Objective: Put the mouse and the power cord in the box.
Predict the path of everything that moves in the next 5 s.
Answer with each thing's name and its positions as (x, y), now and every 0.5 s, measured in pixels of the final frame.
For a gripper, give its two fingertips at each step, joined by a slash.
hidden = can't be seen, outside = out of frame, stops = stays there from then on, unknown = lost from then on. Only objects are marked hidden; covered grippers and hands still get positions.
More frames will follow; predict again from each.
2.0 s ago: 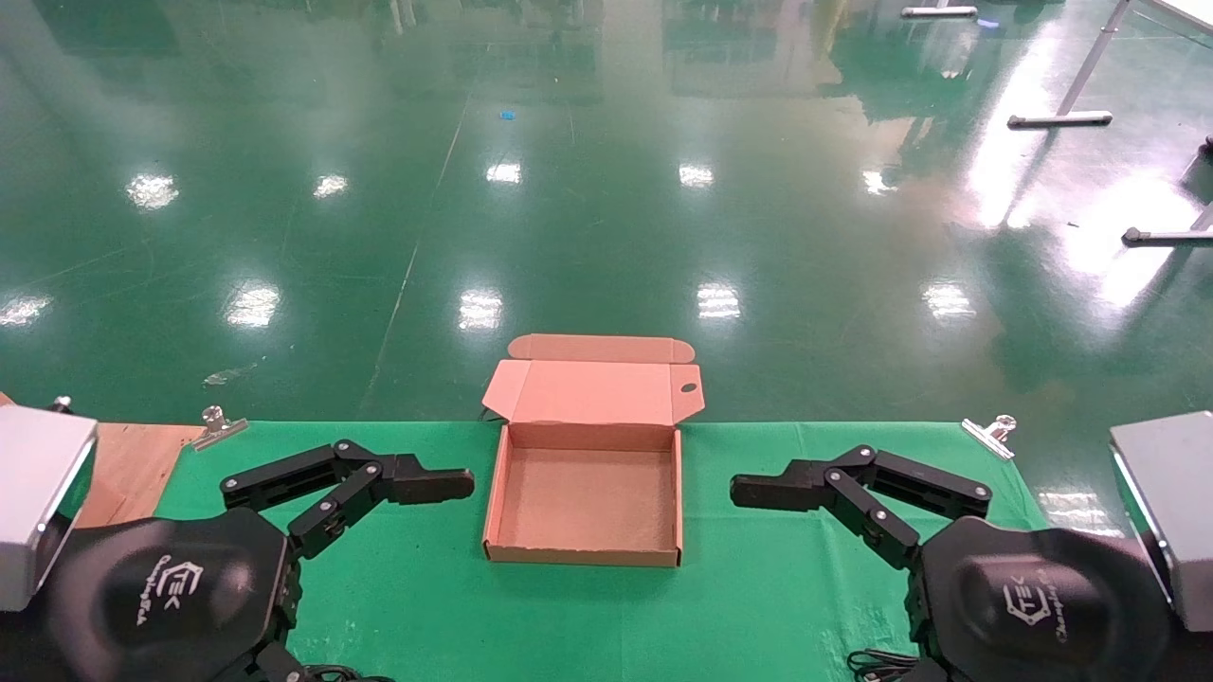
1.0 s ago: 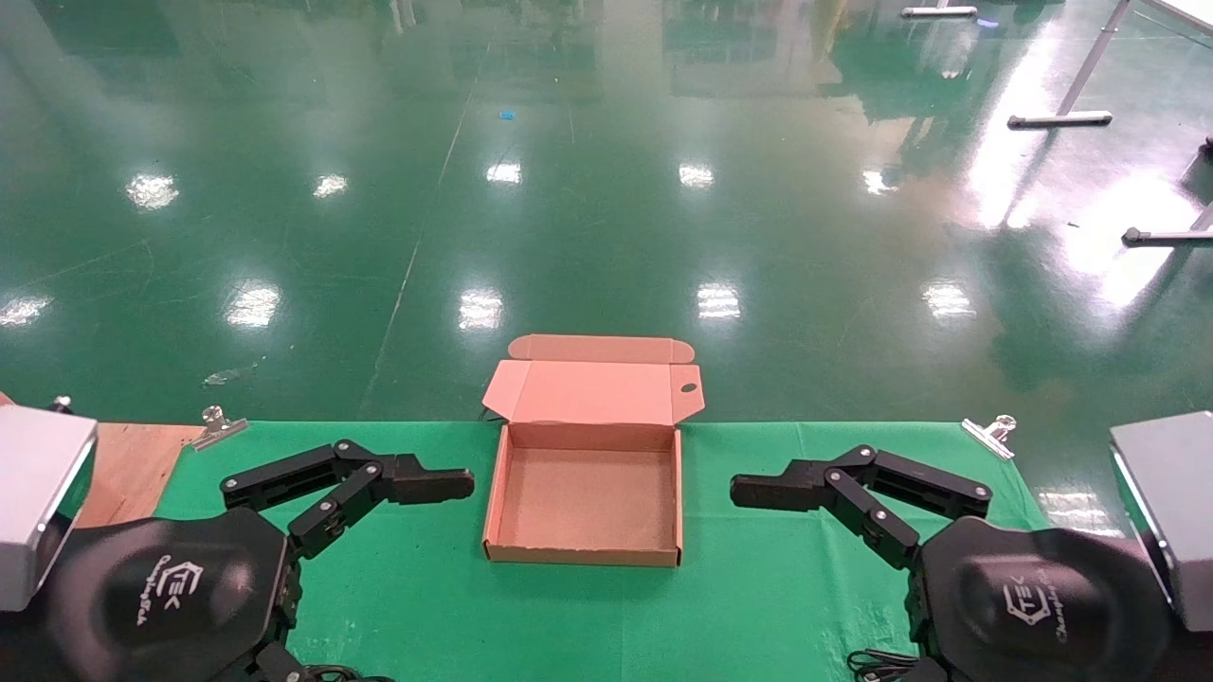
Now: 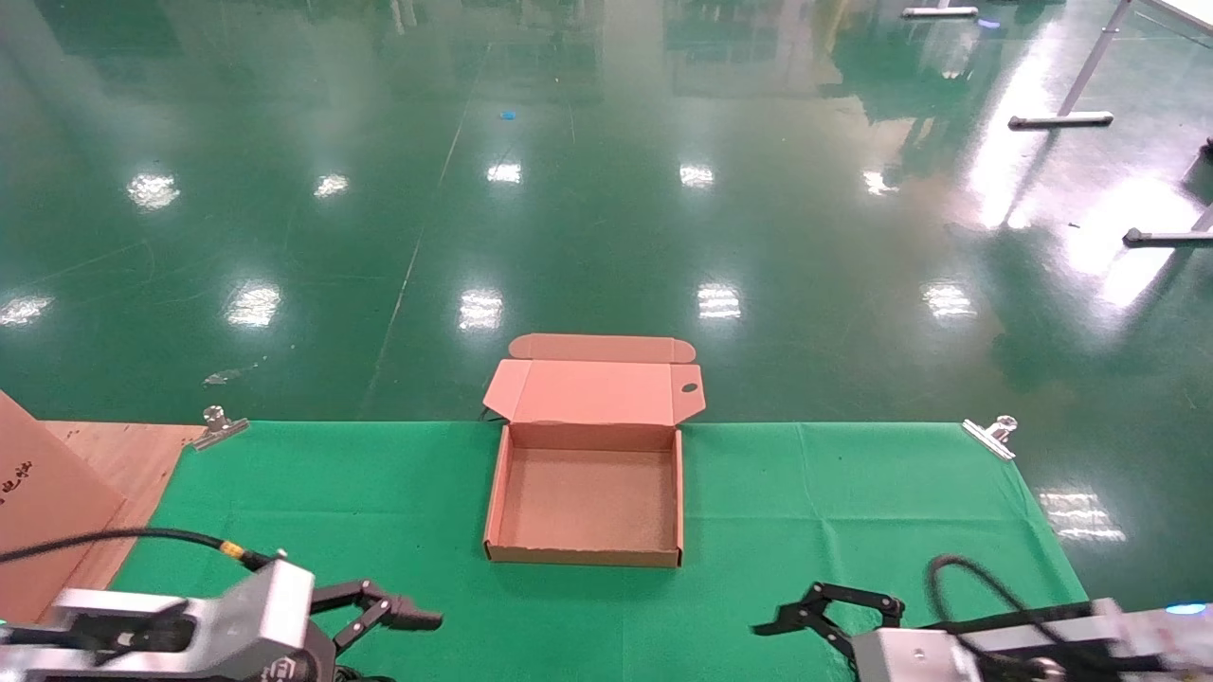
black bundled power cord: (322, 680) (322, 680) (322, 680) (321, 679) (318, 675) (316, 670) (318, 670) (328, 678) (366, 593) (411, 488) (457, 388)
black wired mouse: (910, 676) (910, 676) (910, 676) (910, 676) (910, 676) (910, 676) (909, 677) (908, 680) (847, 604) (776, 508) (711, 410)
robot's left gripper: outside/(435, 623) outside/(339, 627) outside/(335, 637) outside/(327, 638) outside/(304, 616) outside/(297, 636) outside/(297, 653) outside/(304, 675) (329, 630)/(332, 615) (400, 416)/(401, 402) (447, 335)/(447, 323)
robot's right gripper: outside/(773, 655) outside/(848, 627) outside/(899, 628) outside/(906, 631) outside/(903, 631) outside/(899, 639) outside/(906, 655) outside (865, 621)/(862, 614) (739, 437)/(738, 431) (678, 322)/(677, 316)

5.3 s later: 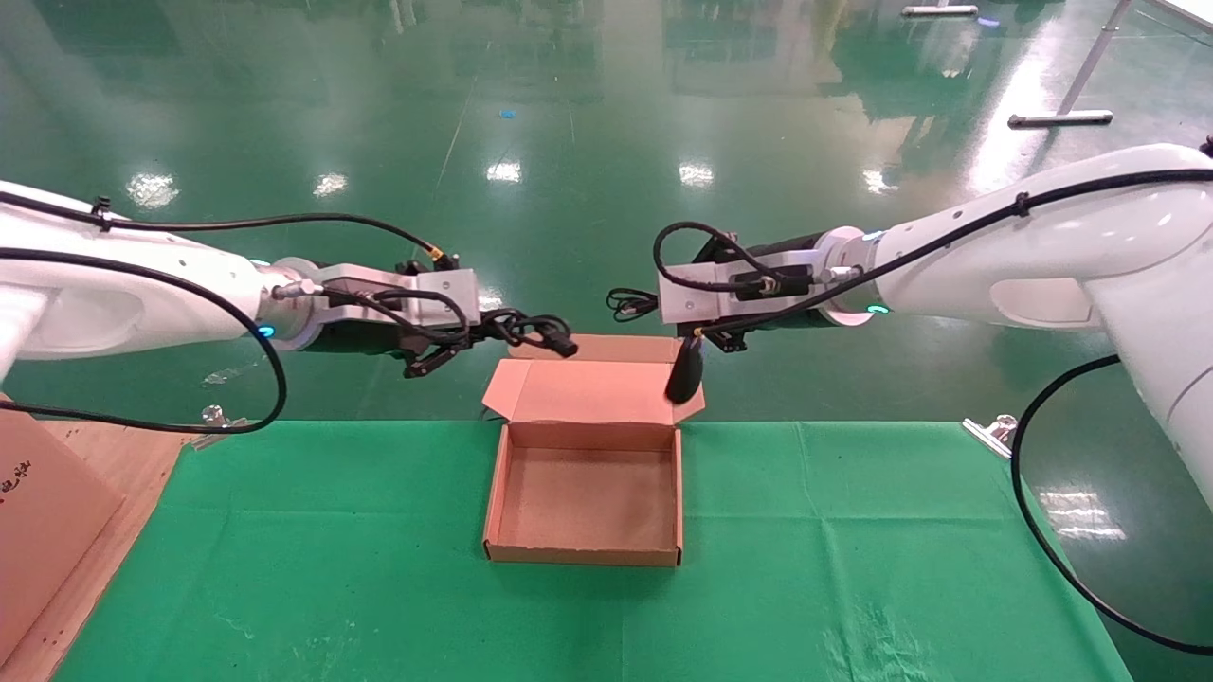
black bundled power cord: (485, 328) (526, 382) (567, 437) (592, 475) stops
black wired mouse: (673, 350) (686, 369) (699, 388) (712, 403) (691, 409) (640, 424) (626, 456) (611, 488) (603, 514) stops
robot's left gripper: (473, 339)/(473, 326) (530, 386)/(530, 374) (572, 454)/(572, 442) (569, 470)/(569, 458) (564, 460)/(563, 437) (508, 443)/(504, 395) (398, 482)/(386, 416) (384, 524)/(373, 455) (407, 533)/(394, 464) (420, 522)/(403, 453) (454, 485)/(426, 413)
robot's right gripper: (671, 325)/(670, 319) (667, 349)/(667, 343) (681, 377)/(680, 372) (698, 388)/(698, 382) (678, 387)/(677, 381) (593, 398)/(591, 392) (542, 459)/(541, 453) (575, 491)/(573, 485) (582, 489)/(580, 480) (575, 527)/(571, 495) (556, 587)/(566, 517)

